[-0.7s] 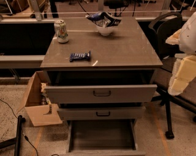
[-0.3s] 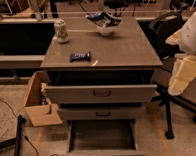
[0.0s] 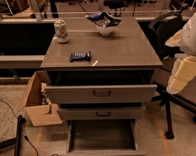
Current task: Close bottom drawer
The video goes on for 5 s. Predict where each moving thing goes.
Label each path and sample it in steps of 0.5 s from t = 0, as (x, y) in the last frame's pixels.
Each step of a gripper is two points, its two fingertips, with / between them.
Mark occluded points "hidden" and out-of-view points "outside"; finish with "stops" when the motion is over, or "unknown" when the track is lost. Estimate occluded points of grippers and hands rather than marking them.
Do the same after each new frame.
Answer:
robot gripper with yellow fingers: (166, 44)/(169, 91) (159, 76)/(160, 98) (148, 102)/(147, 111) (139, 116)/(138, 121) (137, 127)/(136, 132) (132, 144)/(132, 147) (125, 146)/(124, 150) (121, 144)/(120, 147) (121, 143)/(120, 147) (121, 144)/(120, 148) (121, 147)/(120, 150)

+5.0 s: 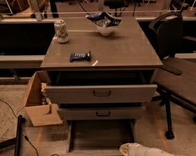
gray drawer with black handle: (102, 139) (102, 139) (102, 139) (102, 139) (102, 139) (102, 138) (102, 138) (102, 134) (102, 131) (101, 128) (101, 127)
robot gripper with yellow fingers: (121, 147)/(120, 150) (122, 149)/(121, 152) (123, 152)/(121, 154) (123, 154)/(122, 155) outside outside (122, 155)/(120, 155) (118, 149)/(116, 151) (116, 142)/(114, 144) (117, 136)/(115, 138) (118, 132)/(116, 134)

